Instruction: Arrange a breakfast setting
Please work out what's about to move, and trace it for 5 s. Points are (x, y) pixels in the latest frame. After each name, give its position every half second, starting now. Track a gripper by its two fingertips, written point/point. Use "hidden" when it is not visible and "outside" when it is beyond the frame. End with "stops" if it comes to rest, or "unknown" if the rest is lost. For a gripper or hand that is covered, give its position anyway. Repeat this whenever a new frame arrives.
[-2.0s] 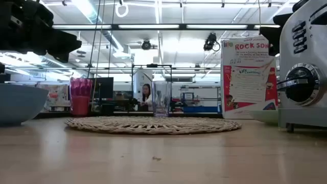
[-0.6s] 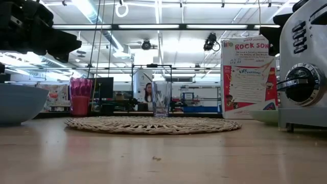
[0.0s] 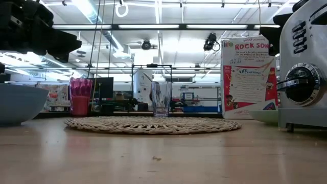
blue bowl: (18, 104) (18, 104) (18, 104) (18, 104) (18, 104) (18, 104) (18, 104) (18, 104) (18, 104) (85, 56) (155, 75)
robot's left gripper: (83, 45)/(77, 39) (83, 25)/(77, 15) (82, 7)/outside (100, 22)/(98, 12) (131, 14)/(131, 8) (82, 36)/(85, 32) (29, 67)/(48, 62) (27, 92)/(44, 93) (27, 100)/(29, 100) (93, 43)/(93, 43) (147, 72)/(147, 72)
robot's right gripper: (271, 20)/(258, 31) (271, 20)/(258, 31) (271, 20)/(258, 30) (271, 20)/(258, 30) (271, 20)/(258, 30) (272, 12)/(259, 22) outside outside outside outside/(236, 7) (249, 27)/(247, 35)

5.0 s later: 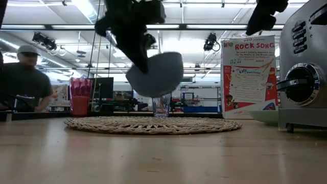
blue bowl: (155, 75) (167, 84) (167, 99) (167, 103) stops
white and red cereal box: (249, 78) (249, 78) (249, 78) (249, 78) (249, 78) (249, 78) (249, 78) (251, 77) (248, 56) (240, 47) (232, 37)
robot's left gripper: (147, 72)/(147, 72) (154, 86)/(154, 86) (152, 98)/(150, 98) (150, 95)/(145, 97) (146, 44)/(142, 40) outside outside outside outside (190, 20)/(197, 4) (201, 24)/(208, 9)
robot's right gripper: (249, 27)/(247, 35) (241, 29)/(240, 35) (237, 38)/(237, 44) (237, 29)/(236, 38) (232, 13)/(238, 15) (237, 32)/(238, 33) (237, 49)/(237, 51) (246, 52)/(246, 52) (246, 24)/(246, 24) outside outside

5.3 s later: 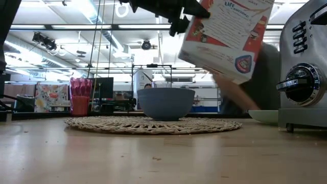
white and red cereal box: (227, 32) (215, 20) (203, 8) (196, 1) hidden hidden hidden hidden hidden hidden (231, 5)
robot's left gripper: (202, 29)/(209, 15) (203, 29)/(208, 20) (198, 13)/(202, 5) outside outside outside outside outside outside outside outside

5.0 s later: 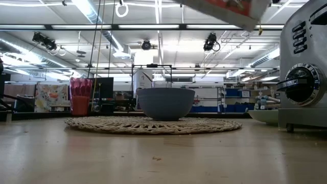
white and red cereal box: (231, 5) (231, 21) (229, 32) (225, 38) (222, 43) (217, 44) (213, 45) (213, 46) (222, 43) (222, 39) (220, 40)
robot's left gripper: outside (126, 19)/(135, 3) (134, 26)/(142, 9) (131, 27)/(138, 9) (129, 29)/(136, 12) (127, 31)/(134, 14) (128, 26)/(135, 8) (128, 12)/outside (131, 6)/outside stops
robot's right gripper: outside outside/(268, 9) (271, 12)/(263, 20) (263, 21)/(254, 26) (260, 20)/(249, 23) (256, 19)/(245, 21) (250, 17)/(240, 19) (250, 18)/(241, 20) (261, 16)/(251, 20) (260, 13)/(249, 17) (258, 13)/(247, 18)

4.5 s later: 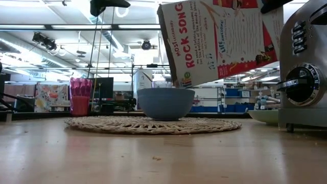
white and red cereal box: (222, 39) (220, 40) (219, 41) (220, 40) (223, 40) (226, 39) (228, 37) (230, 29) (247, 13) hidden hidden
robot's left gripper: (131, 6)/outside (132, 5)/outside (132, 5)/outside (132, 5)/outside (134, 1)/outside outside outside outside outside outside outside
robot's right gripper: (260, 13)/(249, 17) (258, 13)/(247, 18) (256, 12)/(246, 17) (257, 11)/(247, 16) (249, 17)/(242, 21) (263, 13)/(254, 19) (269, 16)/(261, 24) (275, 12)/(267, 21) outside outside outside

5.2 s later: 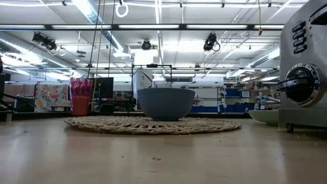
white and red cereal box: hidden hidden hidden hidden hidden (168, 1) (181, 3) (186, 3) (197, 3) (221, 21) (232, 45)
robot's left gripper: outside outside outside outside outside outside outside outside outside (120, 3)/outside outside
robot's right gripper: outside outside outside outside outside outside outside outside outside (231, 14)/(231, 15) (244, 65)/(246, 66)

